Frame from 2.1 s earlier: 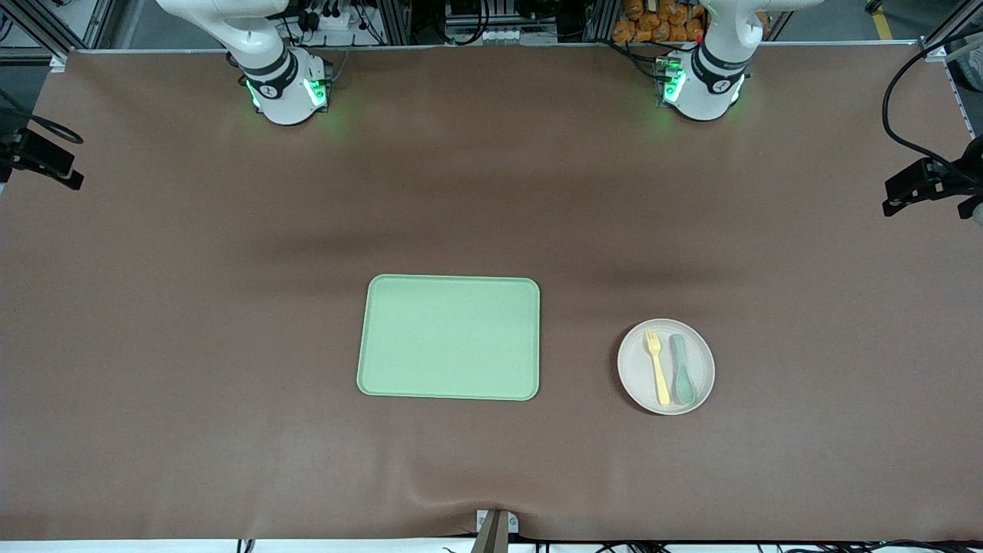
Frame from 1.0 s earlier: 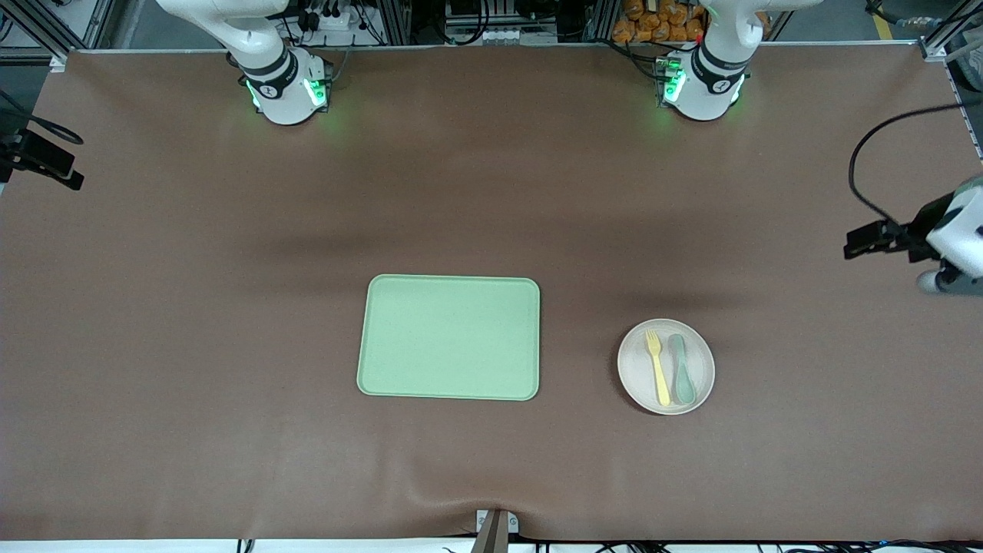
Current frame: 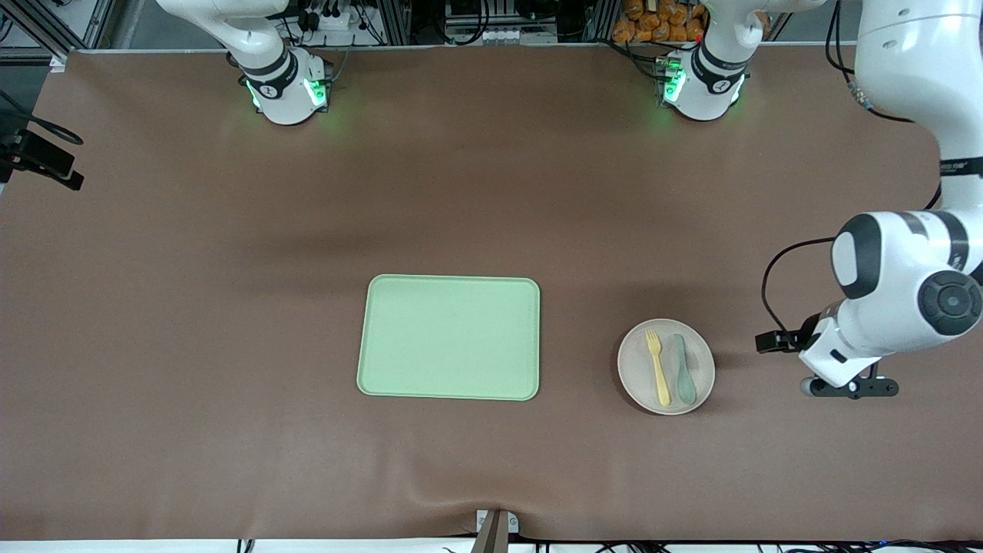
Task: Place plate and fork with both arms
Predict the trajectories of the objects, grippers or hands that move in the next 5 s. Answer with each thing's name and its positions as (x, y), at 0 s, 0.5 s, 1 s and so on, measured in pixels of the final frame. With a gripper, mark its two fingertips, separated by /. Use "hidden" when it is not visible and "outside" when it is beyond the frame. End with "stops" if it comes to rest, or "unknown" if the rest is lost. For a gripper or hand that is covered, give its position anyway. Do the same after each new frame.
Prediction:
round beige plate: (667, 367) (667, 367) (667, 367) (667, 367) (667, 367) (667, 367) (667, 368) (668, 369) (664, 369) (653, 370) (639, 365)
yellow fork: (657, 367) (657, 367) (657, 367) (657, 367) (657, 367) (657, 367) (658, 368) (660, 369) (657, 369) (646, 371) (631, 367)
grey-green spoon: (682, 370) (682, 370) (682, 370) (682, 370) (682, 370) (682, 370) (683, 371) (685, 372) (681, 372) (670, 373) (656, 368)
robot's left gripper: (762, 349)/(811, 348) (725, 369)/(769, 370) (708, 372)/(744, 372) (709, 374)/(734, 373) (706, 376)/(725, 377) (701, 376)/(718, 377) (710, 376)/(714, 377) (712, 377)/(715, 377) (711, 377)/(713, 378) (700, 379)/(702, 379) (684, 373)/(686, 373)

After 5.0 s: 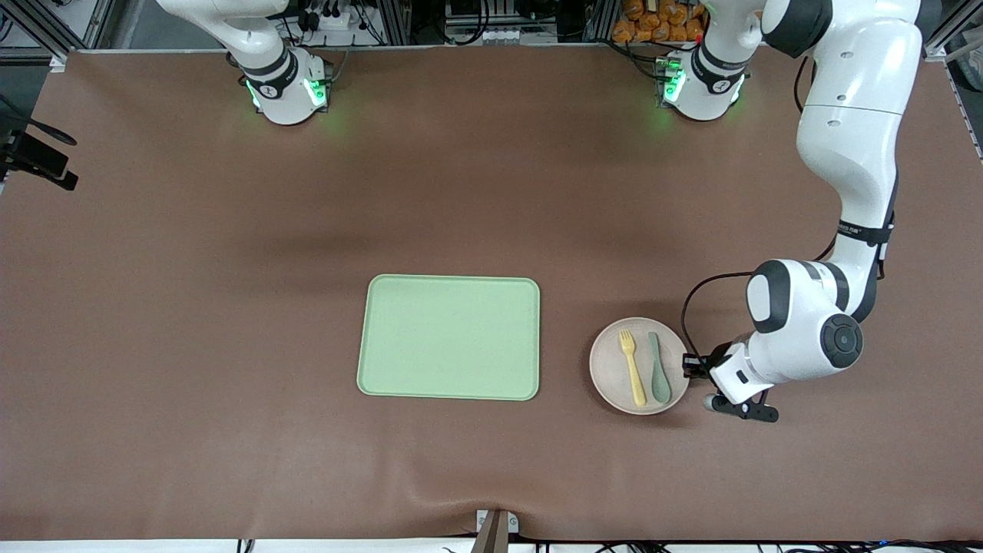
round beige plate: (641, 366) (617, 358) (571, 353) (515, 345) (464, 341) (455, 335) (455, 326) (456, 329) stops
yellow fork: (633, 367) (609, 359) (564, 355) (511, 347) (461, 344) (451, 338) (450, 327) (453, 332) stops
grey-green spoon: (657, 369) (635, 362) (591, 356) (537, 346) (484, 339) (473, 336) (473, 329) (474, 332) stops
robot's left gripper: (686, 374)/(687, 374) (665, 368)/(667, 369) (621, 360)/(623, 361) (566, 345)/(568, 345) (508, 336)/(510, 336) (497, 335)/(499, 336) (498, 331)/(499, 332) (499, 334)/(500, 335) (495, 338)/(497, 338) (479, 343)/(510, 345) (541, 365)/(586, 365)
robot's right gripper: (9, 179)/(75, 187) (9, 179)/(75, 187) (9, 179)/(75, 187) (8, 179)/(74, 187) (8, 179)/(74, 187) (6, 179)/(71, 187) (5, 179)/(71, 188) (8, 181)/(74, 189) (39, 194)/(101, 198) (111, 243)/(168, 244) (249, 294)/(299, 284)

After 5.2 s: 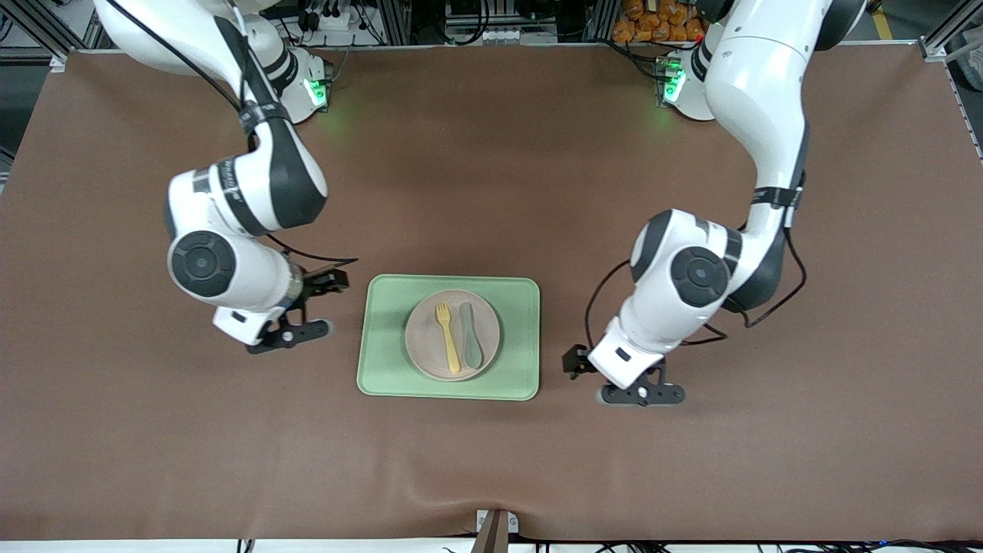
robot's left gripper: (571, 375)/(618, 375) (652, 382)/(701, 386) (723, 355)/(778, 360) (773, 304)/(834, 311) (814, 252)/(884, 252) (830, 182)/(904, 181) (815, 200)/(882, 198) (811, 209)/(876, 208) (847, 217)/(914, 217) stops
robot's right gripper: (287, 301)/(335, 289) (357, 322)/(400, 306) (394, 329)/(432, 312) (416, 328)/(437, 318) (421, 331)/(447, 318) (429, 326)/(455, 312) (432, 324)/(457, 311) (437, 321)/(461, 308) (441, 321)/(452, 315) (433, 328)/(444, 322) (427, 324)/(439, 319)

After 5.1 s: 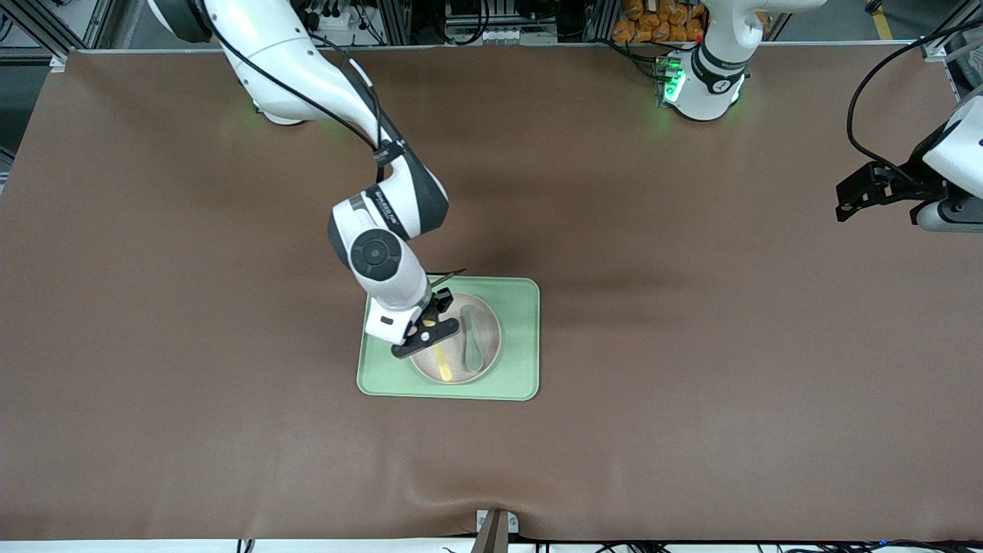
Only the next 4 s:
yellow fork: (438, 346) (408, 346) (379, 347) (381, 341) (384, 336) stops
robot's right gripper: (423, 325)/(435, 320) (381, 331)/(394, 328) (375, 323)/(387, 322) (378, 318)/(390, 317) (380, 311)/(394, 310) (369, 311)/(407, 308) (313, 312)/(357, 311) (210, 285)/(256, 285) (89, 215)/(140, 215)

